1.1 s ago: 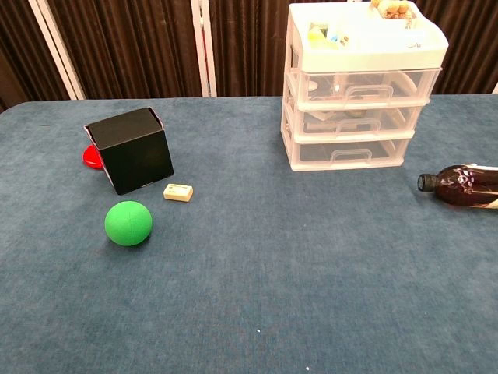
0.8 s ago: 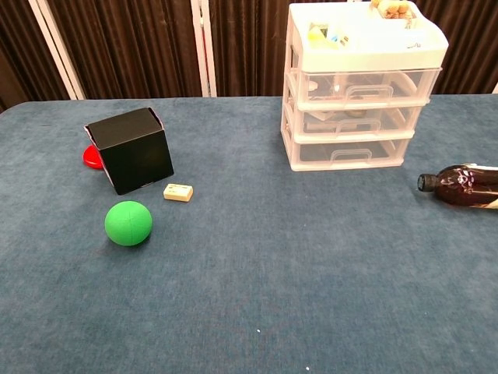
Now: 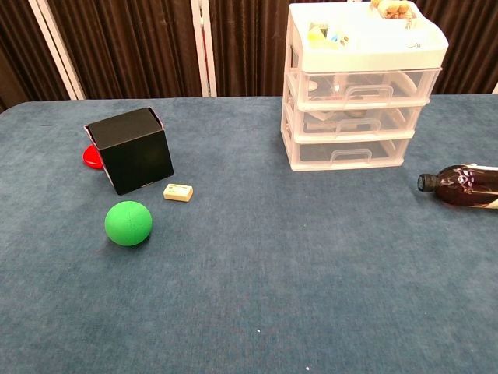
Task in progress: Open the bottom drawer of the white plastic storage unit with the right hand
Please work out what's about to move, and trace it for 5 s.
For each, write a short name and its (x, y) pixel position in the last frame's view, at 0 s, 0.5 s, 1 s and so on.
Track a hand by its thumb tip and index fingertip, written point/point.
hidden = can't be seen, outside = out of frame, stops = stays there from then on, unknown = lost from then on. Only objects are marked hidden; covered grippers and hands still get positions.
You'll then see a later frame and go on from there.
clear plastic drawer with small items: (353, 118) (353, 118) (353, 118) (353, 118) (353, 118) (351, 117) (349, 118) (348, 125) (348, 129) stops
black five-fingered robot hand: outside outside (371, 129)/(394, 148) (350, 134)/(356, 143) (349, 133)/(353, 139) (336, 129)/(345, 131) (331, 131)/(341, 134) (325, 139)/(338, 142) (335, 134)/(344, 150) (348, 116)/(361, 139) (363, 114)/(383, 127)

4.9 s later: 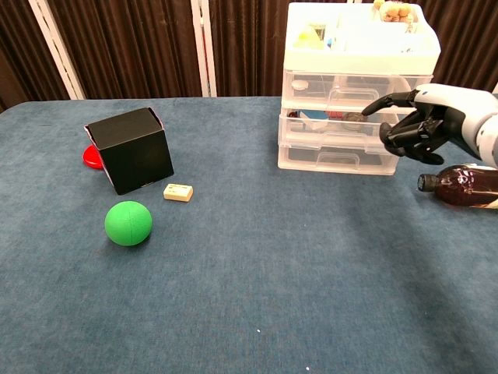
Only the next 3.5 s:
clear plastic drawer with small items: (348, 129) (348, 129) (348, 131) (348, 137) (351, 145) (353, 149) stops
black five-fingered robot hand: (363, 113)/(384, 127) (361, 118)/(380, 129) (354, 133)/(373, 131) (355, 142)/(376, 137) (362, 151)/(385, 145) (384, 106)/(390, 152) (433, 53)/(441, 129) outside

